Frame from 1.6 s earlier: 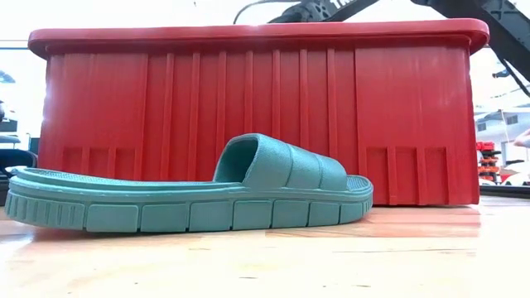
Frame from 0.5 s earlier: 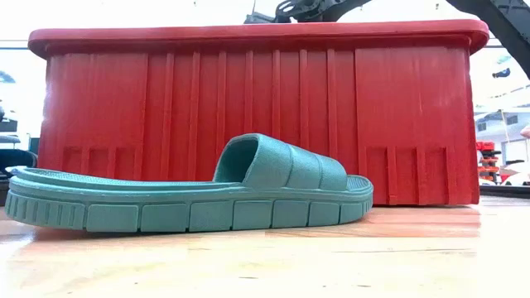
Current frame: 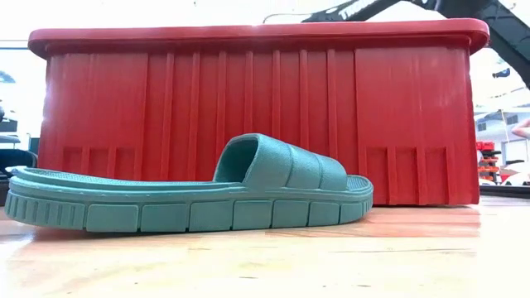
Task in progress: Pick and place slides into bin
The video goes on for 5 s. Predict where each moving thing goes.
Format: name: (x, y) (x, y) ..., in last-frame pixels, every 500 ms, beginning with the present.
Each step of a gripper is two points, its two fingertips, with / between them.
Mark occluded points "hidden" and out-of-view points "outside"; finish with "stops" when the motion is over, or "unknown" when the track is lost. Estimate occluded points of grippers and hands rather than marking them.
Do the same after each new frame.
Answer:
teal slide sandal: (197, 192) (197, 192) (197, 192) (197, 192) (197, 192) (197, 192) (198, 191) (197, 191) (196, 191) (179, 159) (137, 80)
right gripper: (257, 132)/(286, 141) (253, 97)/(282, 106) (250, 61)/(277, 71) (247, 26)/(273, 36) outside outside (271, 129)/(325, 163) (261, 128)/(310, 168) (244, 126)/(284, 177) (234, 124)/(268, 182) outside

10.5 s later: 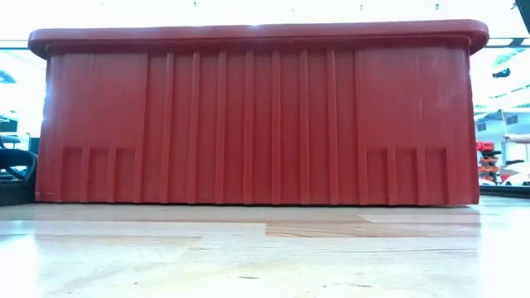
right gripper: outside outside outside (277, 15)/(282, 21) (279, 53)/(284, 58) (293, 101)/(299, 105) (309, 128)/(319, 132) (319, 145)/(334, 149) (319, 145)/(339, 150) (320, 141)/(345, 147) (324, 123)/(349, 129)

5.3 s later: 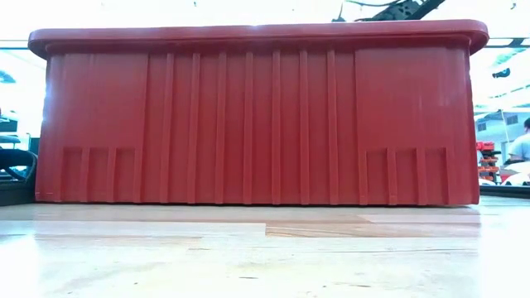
left gripper: outside outside outside outside outside outside (99, 16)/(106, 12) (95, 49)/(108, 44) (92, 91)/(110, 84) (88, 132)/(111, 125) (89, 163)/(114, 154)
right gripper: (327, 112)/(352, 118) (290, 91)/(313, 98) (240, 103)/(263, 110) (236, 153)/(257, 159) (236, 153)/(257, 159) (254, 78)/(270, 87) (262, 30)/(272, 42) (266, 15)/(273, 27) (267, 13)/(275, 25) stops

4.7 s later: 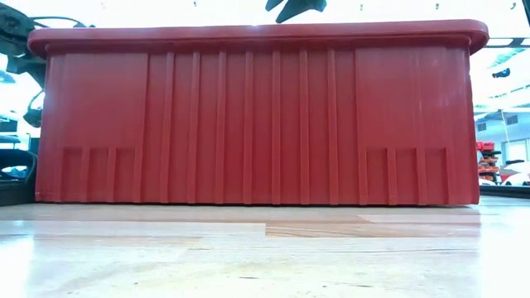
left gripper: (87, 149)/(112, 141) (91, 169)/(115, 161) (97, 178)/(115, 171) (104, 176)/(110, 173) (104, 167)/(110, 164) (106, 139)/(112, 136) (119, 93)/(126, 90) (144, 79)/(150, 77) (170, 75)/(177, 74) (203, 77)/(210, 75) (221, 103)/(228, 102)

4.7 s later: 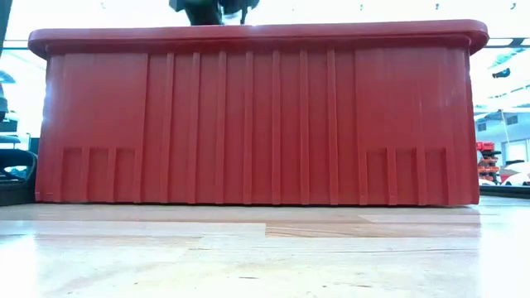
left gripper: (217, 79)/(224, 77) (224, 120)/(230, 118) (219, 145)/(226, 143) (209, 155)/(226, 152) (203, 151)/(233, 147) (211, 132)/(241, 128) (219, 112)/(250, 108) (210, 76)/(237, 69) (200, 49)/(223, 39) (187, 52)/(209, 43) (174, 55)/(195, 46)
right gripper: outside outside outside outside outside outside outside outside (289, 79)/(311, 89) (275, 112)/(298, 121) (261, 145)/(286, 153)

